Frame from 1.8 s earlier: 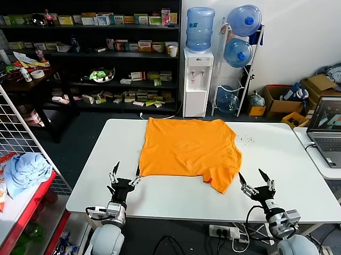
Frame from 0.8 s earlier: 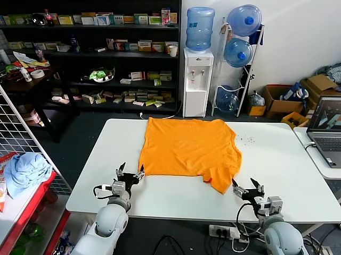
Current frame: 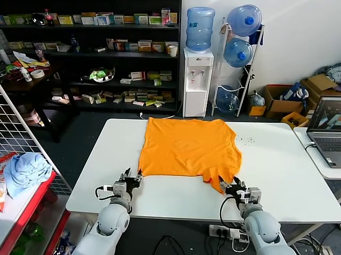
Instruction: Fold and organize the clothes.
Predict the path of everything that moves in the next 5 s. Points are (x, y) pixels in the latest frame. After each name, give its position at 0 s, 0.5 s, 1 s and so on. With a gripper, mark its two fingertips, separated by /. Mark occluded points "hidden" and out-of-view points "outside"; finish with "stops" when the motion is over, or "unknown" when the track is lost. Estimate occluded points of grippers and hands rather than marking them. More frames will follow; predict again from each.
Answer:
orange T-shirt: (190, 149) (190, 149) (190, 154) (194, 165) (197, 170) (197, 165) (196, 159) stops
robot's left gripper: (129, 169)/(141, 170) (138, 174)/(139, 174) (136, 178)/(137, 178) (132, 186)/(133, 187) (133, 188)/(135, 188) (138, 173)/(139, 173) (139, 164)/(140, 164) (137, 163)/(144, 164) (130, 175)/(147, 177) (131, 177)/(145, 177) (137, 177)/(142, 177)
robot's right gripper: (232, 178)/(220, 178) (227, 179)/(225, 179) (234, 185)/(233, 185) (248, 201)/(246, 201) (252, 197)/(250, 197) (250, 179)/(248, 179) (243, 166)/(242, 166) (250, 167)/(239, 169) (266, 182)/(247, 184) (261, 182)/(242, 185) (253, 184)/(244, 185)

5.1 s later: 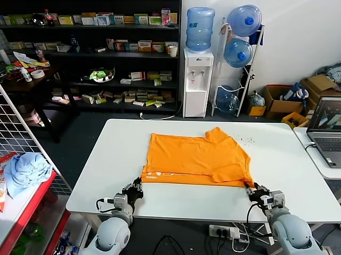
orange T-shirt: (197, 159) (200, 162) (200, 163) (200, 164) (199, 169) (199, 175) (201, 180) stops
robot's left gripper: (138, 177)/(141, 178) (139, 178)/(140, 178) (138, 177)/(150, 178) (142, 179)/(148, 180) (141, 183)/(142, 183) (140, 196)/(141, 196) (135, 192)/(146, 194) (134, 172)/(153, 176) (142, 153)/(159, 156) (144, 145)/(160, 147) (144, 147)/(158, 149)
robot's right gripper: (252, 185)/(246, 185) (250, 190)/(249, 190) (250, 192)/(248, 192) (249, 192)/(248, 192) (252, 194)/(250, 195) (258, 205)/(256, 205) (268, 201)/(254, 205) (268, 175)/(247, 179) (257, 155)/(239, 157) (253, 152)/(236, 154) (245, 154)/(232, 155)

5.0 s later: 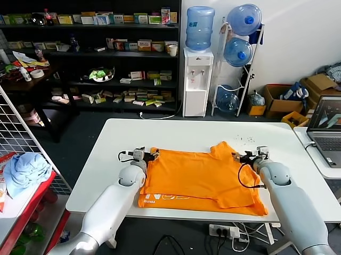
orange T-shirt: (201, 180) (199, 180) (198, 181) (196, 182) (197, 186) (197, 190) (197, 191) (189, 189) (163, 185) (155, 182) (165, 183)
robot's left gripper: (144, 147)/(158, 149) (148, 153)/(153, 154) (145, 154)/(146, 155) (140, 157)/(141, 157) (143, 181)/(144, 181) (138, 191)/(148, 193) (138, 194)/(150, 195) (139, 191)/(141, 192) (107, 179)/(108, 179) (107, 167)/(109, 167) (148, 173)/(150, 174)
robot's right gripper: (245, 154)/(232, 155) (237, 156)/(234, 157) (237, 154)/(236, 154) (246, 164)/(244, 165) (250, 186)/(248, 186) (256, 189)/(243, 193) (259, 190)/(240, 196) (259, 190)/(239, 196) (258, 188)/(239, 194) (259, 182)/(239, 187) (260, 179)/(240, 183)

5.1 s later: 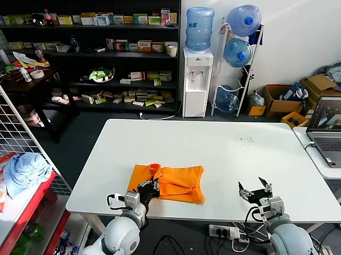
orange T-shirt: (167, 183) (174, 183) (174, 184) (174, 184) (174, 184) (173, 184) (169, 182) (145, 178) (96, 167) (64, 160) (61, 162)
robot's left gripper: (156, 174)/(158, 174) (186, 174)/(187, 175) (189, 171)/(200, 174) (161, 174)/(180, 178) (144, 177)/(162, 178) (146, 180)/(157, 181) (150, 181)/(152, 181) (125, 177)/(127, 177) (71, 162)/(73, 162) (37, 148)/(40, 149) (46, 149)/(48, 150)
robot's right gripper: (260, 179)/(240, 183) (260, 179)/(239, 183) (258, 179)/(237, 183) (256, 181)/(236, 185) (257, 182)/(237, 186) (256, 180)/(236, 185) (255, 179)/(235, 184) (249, 178)/(229, 182) (245, 175)/(225, 180) (243, 175)/(224, 180) (245, 178)/(225, 183)

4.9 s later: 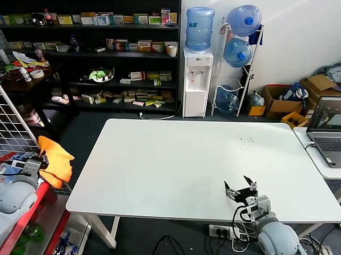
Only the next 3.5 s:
orange T-shirt: (55, 161) (81, 166) (98, 170) (133, 170) (169, 169) (176, 169) stops
robot's left gripper: (40, 148)/(43, 148) (78, 158)/(80, 159) (119, 166)/(121, 167) (161, 166)/(163, 167) (195, 165)/(199, 166) (186, 151)/(201, 153) (129, 151)/(148, 155) (107, 159)/(128, 162)
robot's right gripper: (245, 178)/(226, 183) (248, 181)/(228, 186) (252, 182)/(232, 187) (259, 182)/(239, 187) (266, 183)/(246, 187) (261, 177)/(241, 181) (259, 167)/(238, 170) (260, 164)/(239, 167)

